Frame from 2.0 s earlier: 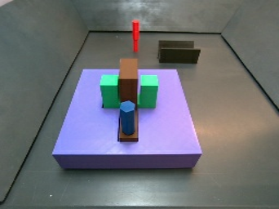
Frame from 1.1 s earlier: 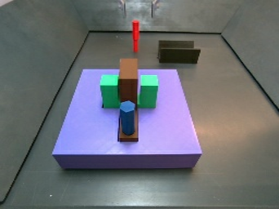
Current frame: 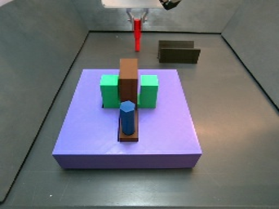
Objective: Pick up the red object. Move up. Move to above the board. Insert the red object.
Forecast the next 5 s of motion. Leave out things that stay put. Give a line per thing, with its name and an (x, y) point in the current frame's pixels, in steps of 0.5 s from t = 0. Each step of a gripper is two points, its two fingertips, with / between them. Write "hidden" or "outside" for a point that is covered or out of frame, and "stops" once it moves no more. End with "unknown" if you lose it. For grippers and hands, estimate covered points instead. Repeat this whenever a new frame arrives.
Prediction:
red peg: (137, 35) (136, 34) (134, 32) (133, 21) hidden hidden hidden hidden hidden (143, 15) (142, 27)
gripper: (143, 29)/(132, 29) (141, 28)/(130, 28) (140, 26)/(129, 27) (139, 17)/(128, 17) outside outside outside outside outside outside (154, 11)/(130, 10)

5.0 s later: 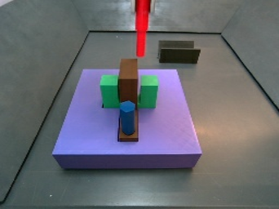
red peg: (142, 27) (141, 48) (139, 46) (136, 46) (132, 50) (128, 54) (127, 55) (128, 55) (128, 56) (130, 56) (129, 58)
gripper: (154, 11)/(130, 10) (152, 39)/(130, 38) (151, 39)/(130, 39) (145, 39)/(125, 38) (140, 45)/(121, 44) (135, 46)/(117, 44) (137, 46)/(119, 45) (136, 47)/(118, 46) (137, 48)/(119, 46) (139, 48)/(120, 46) (136, 51)/(118, 50)

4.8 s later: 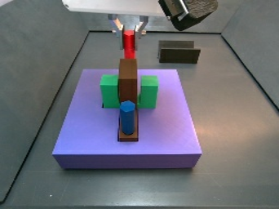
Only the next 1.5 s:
red peg: (129, 56) (128, 62) (128, 68) (128, 72)
gripper: (138, 48)/(120, 46) (137, 55)/(119, 53) (140, 60)/(123, 59) (136, 67)/(119, 66)

